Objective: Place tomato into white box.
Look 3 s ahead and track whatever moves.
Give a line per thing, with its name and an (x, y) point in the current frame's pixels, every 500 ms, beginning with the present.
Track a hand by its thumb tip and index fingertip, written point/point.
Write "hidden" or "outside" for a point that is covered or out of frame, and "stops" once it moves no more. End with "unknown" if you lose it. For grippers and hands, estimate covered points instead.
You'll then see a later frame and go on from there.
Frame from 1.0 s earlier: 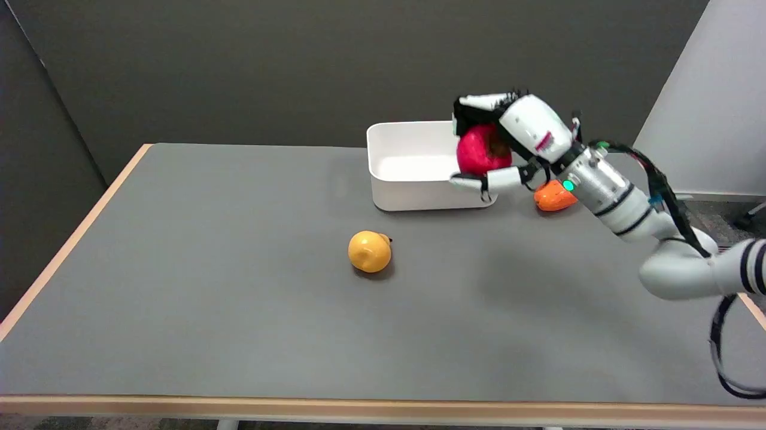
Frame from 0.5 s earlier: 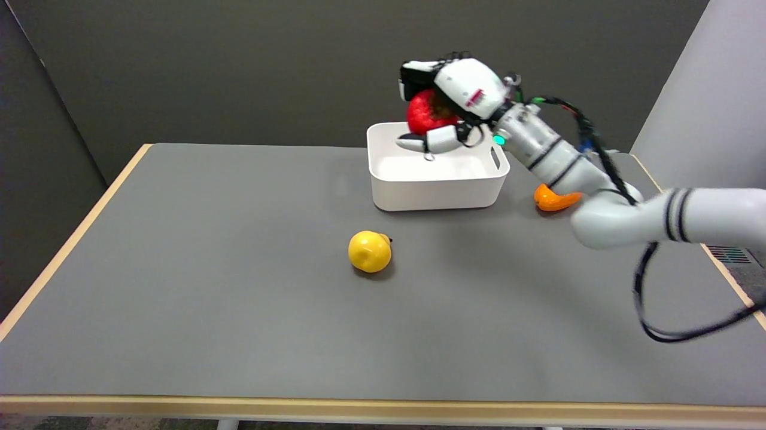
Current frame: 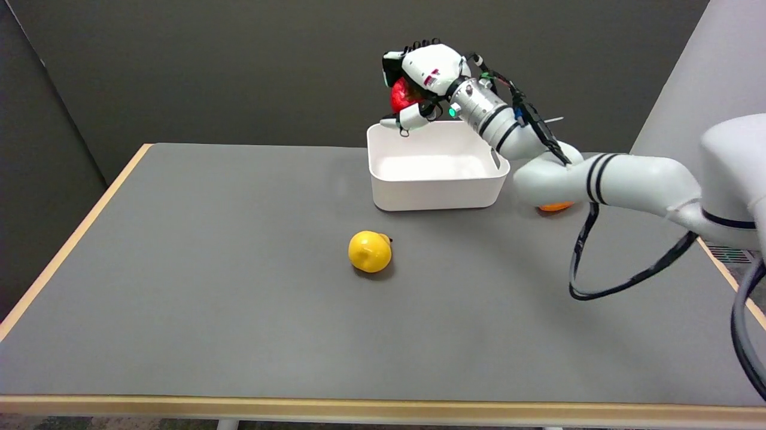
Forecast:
red tomato: (409, 96) (437, 103) (452, 123) (474, 165) stops
white five-fingered robot hand: (383, 122)/(389, 82) (416, 123)/(416, 88) (425, 139)/(433, 107) (425, 129)/(419, 87) (465, 120)/(460, 80) (504, 112)/(501, 73) (536, 105)/(534, 67)

